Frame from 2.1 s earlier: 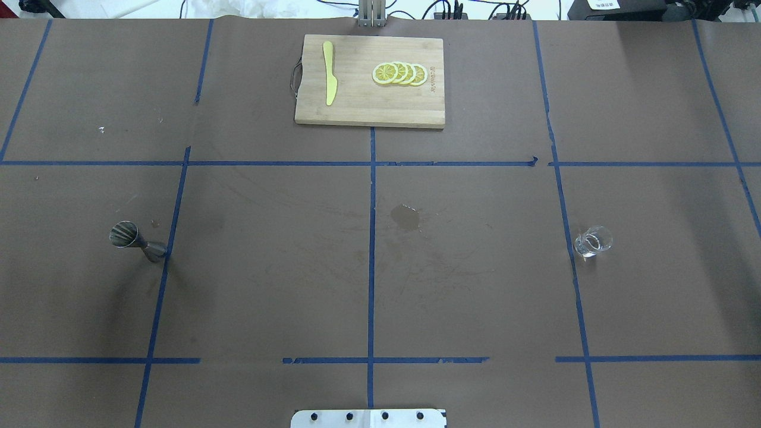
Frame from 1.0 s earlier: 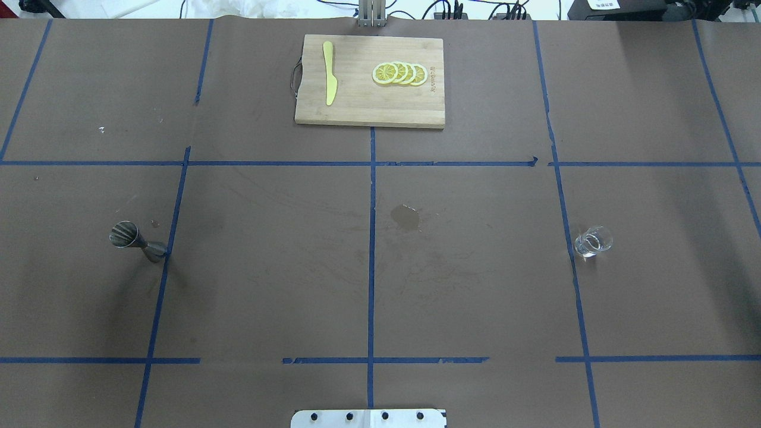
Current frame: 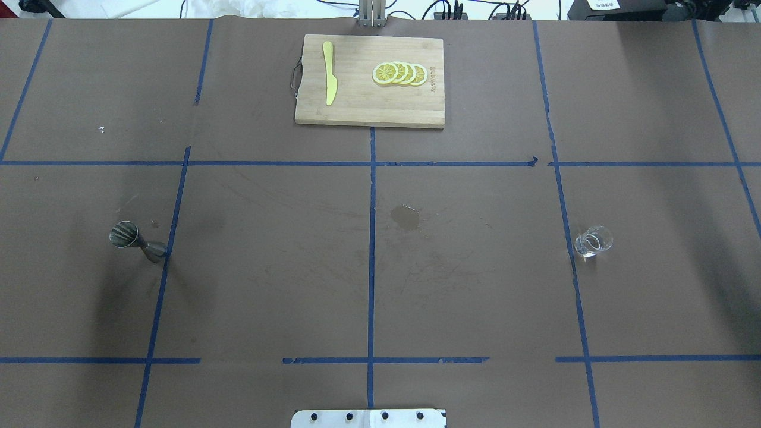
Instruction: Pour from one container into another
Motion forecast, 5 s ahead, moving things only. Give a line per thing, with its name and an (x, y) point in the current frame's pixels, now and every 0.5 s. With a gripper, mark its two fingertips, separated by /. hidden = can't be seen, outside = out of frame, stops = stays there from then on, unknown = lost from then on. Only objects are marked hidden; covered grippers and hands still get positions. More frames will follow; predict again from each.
robot's left gripper: outside outside outside/(20, 99) (40, 112)/(86, 127) (68, 142)/(119, 154) (84, 181)/(134, 190) (90, 207)/(136, 215) (93, 221)/(139, 230) (105, 228)/(150, 237) (111, 232)/(155, 241) (121, 235)/(164, 244)

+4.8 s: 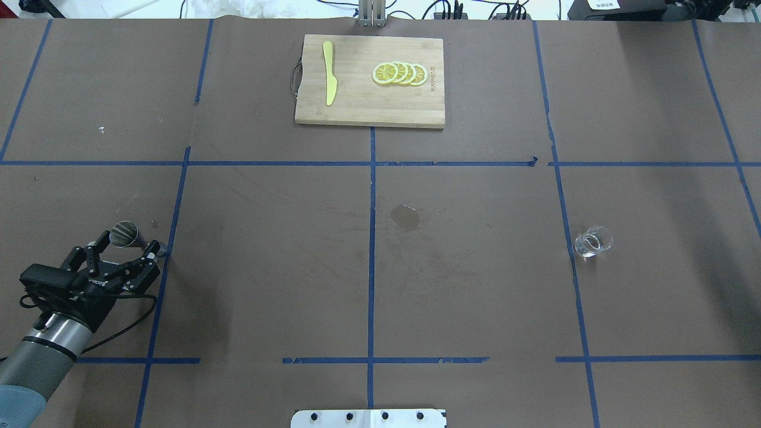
steel jigger: (138, 243) (138, 243) (138, 243) (138, 243) (135, 241) (131, 238) (126, 233) (144, 235) (183, 217) (265, 194) (344, 165)
robot's left gripper: (114, 234)/(158, 243) (128, 234)/(167, 242) (131, 233)/(158, 239) (130, 234)/(157, 239) (132, 234)/(153, 239) (138, 234)/(147, 236) (135, 228)/(145, 231) (155, 230)/(164, 236) (198, 214)/(204, 223) (280, 195)/(284, 205) (351, 167)/(354, 177)

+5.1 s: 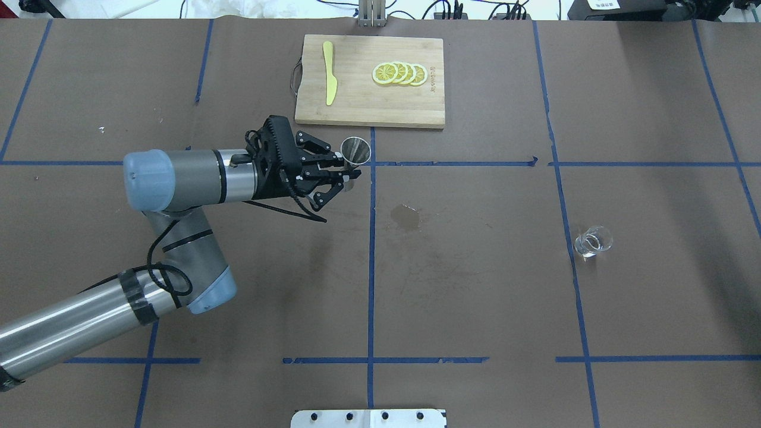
steel jigger: (354, 160) (384, 147) (390, 152) (388, 153) (383, 149) (377, 154) stops
robot's left gripper: (357, 164)/(361, 173) (386, 152)/(390, 161) (393, 157)/(396, 167) (389, 157)/(391, 167) (382, 157)/(385, 167) (381, 162)/(383, 172) stops
robot's right gripper: outside outside outside outside (714, 133)/outside (687, 166)/(738, 168) (645, 190)/(696, 191) (597, 202)/(648, 205) (582, 218)/(632, 221) (578, 223)/(626, 225) (567, 225)/(613, 225)

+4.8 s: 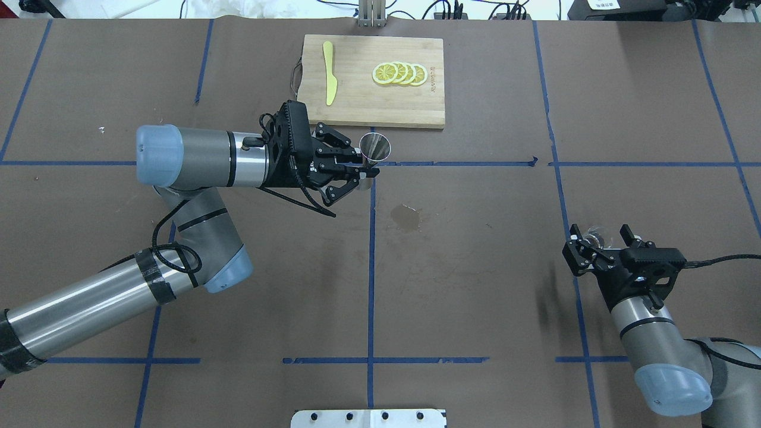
steel jigger: (373, 157) (372, 157) (371, 157) (370, 156) (370, 156) (370, 156) (369, 156) (367, 156) (364, 157) (361, 158) (357, 161)
small clear glass cup: (593, 243) (593, 243) (593, 243) (594, 243) (594, 242) (591, 239) (577, 229) (547, 204) (516, 179) (482, 151) (451, 123)
robot's left gripper: (377, 162)/(379, 173) (375, 163)/(377, 173) (375, 163)/(377, 173) (375, 162)/(377, 173) (374, 161)/(376, 172) (374, 161)/(376, 171) (373, 160)/(376, 170) (372, 159)/(374, 169) (370, 160)/(373, 170) (364, 163)/(366, 174) (361, 167)/(363, 177)
robot's right gripper: (574, 224)/(620, 225) (566, 225)/(613, 225) (573, 228)/(618, 228) (576, 228)/(613, 228) (579, 227)/(607, 227) (579, 226)/(604, 225) (568, 218)/(594, 217) (566, 198)/(593, 194) (517, 175)/(545, 168) (454, 136)/(483, 128) (434, 112)/(463, 102)

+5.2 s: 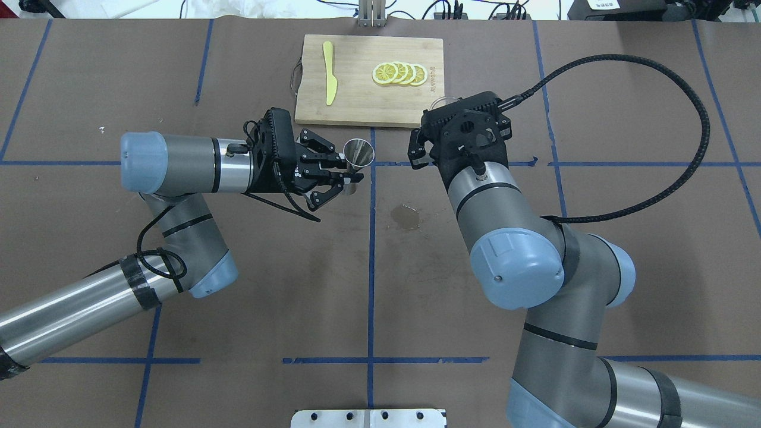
small clear glass cup: (445, 117) (432, 115) (421, 129) (411, 133) (407, 133) (404, 131) (402, 130) (400, 129) stops
robot's right gripper: (428, 109)/(458, 99) (420, 108)/(449, 96) (409, 123)/(437, 108) (401, 133)/(427, 116) (396, 132)/(422, 114) (396, 131)/(421, 112) (394, 128)/(419, 108) (394, 127)/(418, 108) (390, 124)/(413, 104) (391, 120)/(411, 98) (393, 122)/(410, 98)

